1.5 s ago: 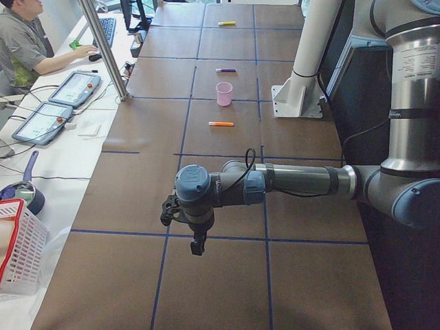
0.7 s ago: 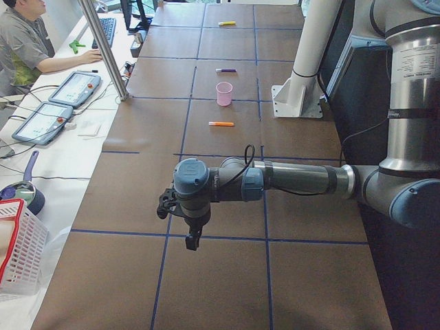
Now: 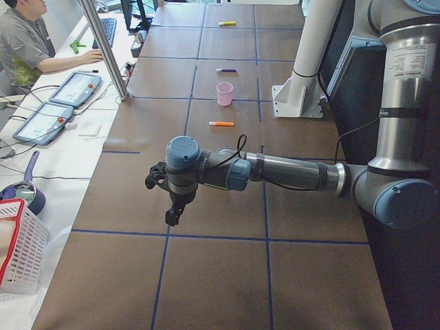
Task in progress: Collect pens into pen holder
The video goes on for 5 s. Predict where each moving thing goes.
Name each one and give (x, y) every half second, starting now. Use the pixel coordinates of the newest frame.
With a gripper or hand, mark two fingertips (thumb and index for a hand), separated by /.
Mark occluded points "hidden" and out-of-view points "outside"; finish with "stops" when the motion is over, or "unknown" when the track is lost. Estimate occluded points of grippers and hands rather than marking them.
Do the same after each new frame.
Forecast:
green pen: (214, 185) (214, 185) (214, 185) (214, 185) (214, 185) (214, 185) (214, 185) (212, 182) (206, 167) (199, 149) (192, 115)
person's hand: (96, 52)/(103, 54) (93, 41)/(98, 40) (90, 30)/(94, 27) (90, 28)/(94, 25) (91, 27)/(94, 23) (91, 29)/(96, 26) (94, 41)/(100, 41) (96, 51)/(103, 53) stops
robot's left gripper: (179, 215)/(192, 195) (190, 196)/(199, 178) (200, 189)/(206, 173) (207, 188)/(212, 173) (207, 189)/(211, 177) (207, 190)/(211, 179) (208, 189)/(211, 180) (209, 186)/(210, 183) (207, 180)/(208, 178) (194, 148)/(196, 146) (186, 112)/(188, 110)

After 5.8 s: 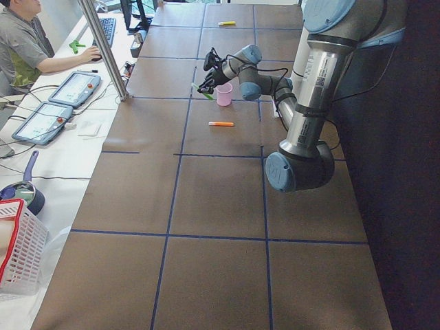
green pen: (202, 91) (212, 86) (219, 82) (220, 82) (222, 84) (223, 88) (224, 92) hidden hidden hidden hidden
person's hand: (95, 49)/(101, 50) (93, 41)/(99, 40) (93, 37)/(98, 36) (94, 44)/(100, 46) (95, 50)/(102, 52) stops
robot's left gripper: (199, 93)/(199, 90) (211, 84)/(212, 81) (217, 82)/(217, 79) (219, 82)/(219, 79) (219, 83)/(219, 81) (221, 85)/(221, 73) (220, 81)/(223, 69) (220, 93)/(223, 82) (213, 108)/(220, 98) stops
robot's right gripper: (228, 3)/outside (228, 3)/outside (228, 3)/outside (228, 3)/outside (228, 3)/outside (228, 3)/outside (227, 3)/outside (227, 3)/outside (225, 8)/(224, 3) (221, 17)/(220, 11) (221, 22)/(220, 17)

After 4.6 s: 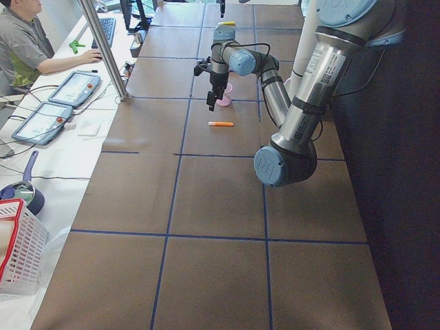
yellow pen: (227, 23) (227, 23) (227, 23) (227, 23) (227, 23) (225, 22) (218, 24) (209, 27) hidden hidden hidden
person's hand: (96, 52)/(102, 54) (96, 52)/(102, 54) (96, 52)/(102, 54) (96, 52)/(102, 54) (96, 52)/(102, 54) (96, 52)/(102, 54) (83, 54)/(89, 55) (61, 56)/(66, 55) (51, 57)/(55, 56) stops
robot's left gripper: (212, 111)/(220, 101) (212, 111)/(220, 101) (212, 111)/(220, 101) (212, 111)/(220, 101) (212, 111)/(220, 101) (212, 112)/(220, 101) (212, 113)/(219, 103) (211, 122)/(215, 110) (208, 130)/(213, 117) stops
robot's right gripper: (221, 18)/(220, 13) (222, 23)/(220, 17) (222, 24)/(221, 19) (223, 25)/(221, 22) (223, 26)/(222, 23) (222, 25)/(222, 24) (213, 23)/(213, 22) (203, 26)/(202, 25) (197, 35)/(196, 34) (197, 53)/(196, 52) (206, 67)/(205, 66)

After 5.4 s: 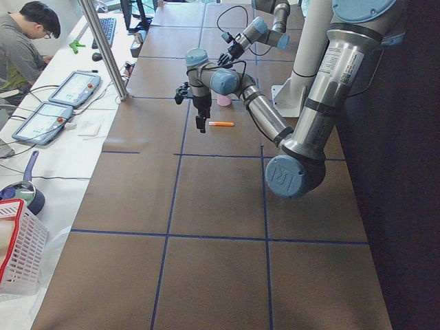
robot's left gripper: (204, 133)/(208, 119) (203, 133)/(208, 119) (203, 133)/(208, 119) (203, 133)/(208, 119) (204, 130)/(209, 117) (213, 126)/(215, 113) (215, 125)/(216, 114) (213, 128)/(214, 118) (214, 129)/(215, 121) stops
robot's right gripper: (214, 73)/(213, 72) (217, 77)/(216, 75) (217, 80)/(216, 78) (219, 83)/(215, 76) (214, 81)/(210, 73) (205, 71)/(202, 63) (200, 54)/(199, 46) (202, 43)/(200, 36) stops

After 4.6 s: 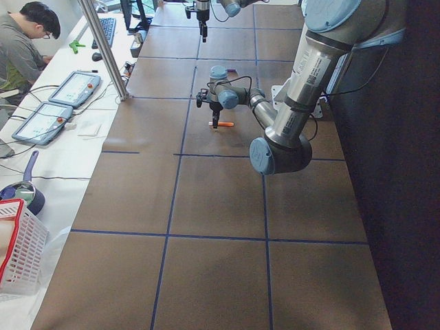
orange pen: (221, 124) (221, 124) (221, 123) (220, 122) (217, 114) (208, 93) (210, 88) (214, 86) (217, 83) (220, 85) (223, 88)
robot's left gripper: (216, 128)/(216, 121) (216, 127)/(216, 123) (216, 128)/(216, 124) (216, 126)/(216, 124) (210, 112)/(211, 110) (201, 89)/(203, 87) (207, 79)/(208, 77) (210, 79)/(211, 77) (213, 81)/(214, 79) (213, 82)/(215, 80) (213, 83)/(217, 77)

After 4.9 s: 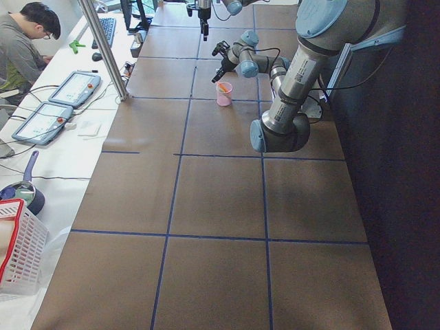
robot's left gripper: (213, 83)/(216, 78) (213, 82)/(219, 73) (211, 84)/(217, 74) (201, 93)/(207, 81) (201, 103)/(205, 89) stops
robot's right gripper: (204, 41)/(202, 34) (204, 41)/(202, 34) (204, 41)/(202, 34) (204, 41)/(202, 34) (206, 46)/(206, 39) (214, 61)/(215, 53) (221, 66)/(221, 59) (224, 70)/(224, 65) (223, 73)/(223, 69) stops

